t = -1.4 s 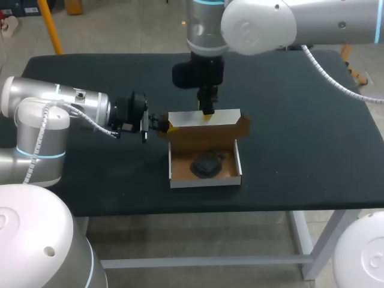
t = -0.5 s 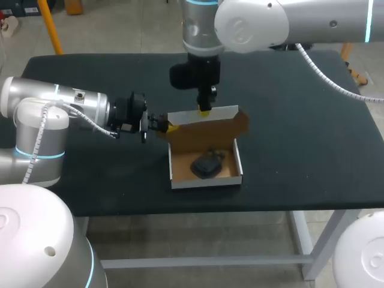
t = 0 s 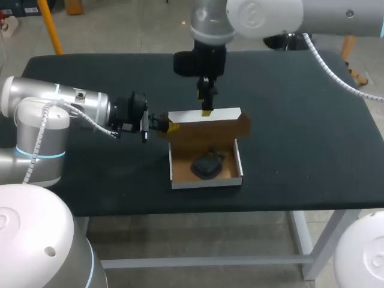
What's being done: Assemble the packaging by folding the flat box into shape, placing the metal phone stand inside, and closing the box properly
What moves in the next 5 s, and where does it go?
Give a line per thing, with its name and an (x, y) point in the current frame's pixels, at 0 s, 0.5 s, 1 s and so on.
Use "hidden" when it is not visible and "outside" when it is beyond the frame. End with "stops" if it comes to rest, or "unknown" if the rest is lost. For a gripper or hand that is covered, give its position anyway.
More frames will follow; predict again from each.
white cardboard box: (205, 149) (205, 150) (205, 151) (205, 153) (206, 157) (206, 159) (206, 162) stops
robot's left gripper: (175, 124) (175, 124) (174, 124) (175, 129) (176, 133) (176, 136) (175, 136) (175, 144) (175, 145) (175, 146) (175, 149)
robot's right gripper: (204, 103) (213, 87) (213, 87) (219, 86) (225, 88) (228, 92) (232, 93) (237, 99) (242, 106) (243, 115) (242, 126)

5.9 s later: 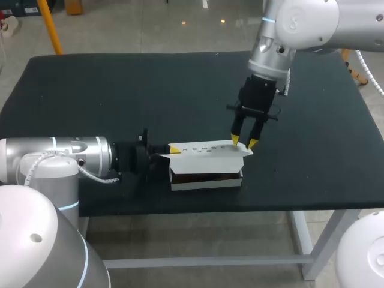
robot's left gripper: (175, 153) (176, 155) (174, 156) (169, 155) (154, 160) (141, 150) (148, 142) (156, 133) (166, 124) (168, 123) (171, 133)
robot's right gripper: (244, 144) (243, 149) (243, 152) (244, 152) (244, 152) (244, 153) stops

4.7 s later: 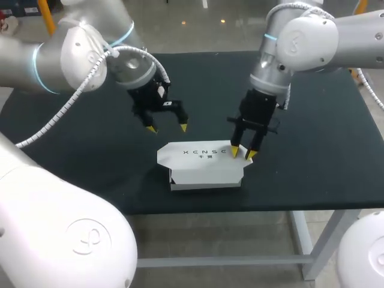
robot's left gripper: (169, 126) (170, 133) (170, 138) (171, 149) (169, 154) (169, 158) (169, 161) (170, 163) stops
robot's right gripper: (243, 155) (244, 156) (244, 156) (244, 156) (243, 157) (243, 158) (243, 159) (243, 162) stops

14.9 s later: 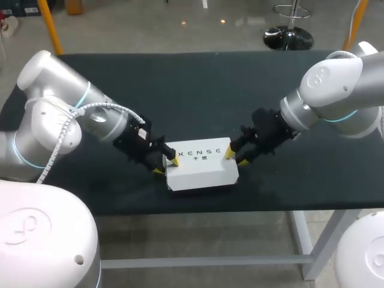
robot's left gripper: (168, 165) (168, 163) (168, 161) (168, 159) (169, 157) (168, 155) (168, 154) (168, 152) (167, 152) stops
robot's right gripper: (235, 159) (235, 156) (234, 153) (234, 151) (234, 149) (233, 149) (233, 148) stops

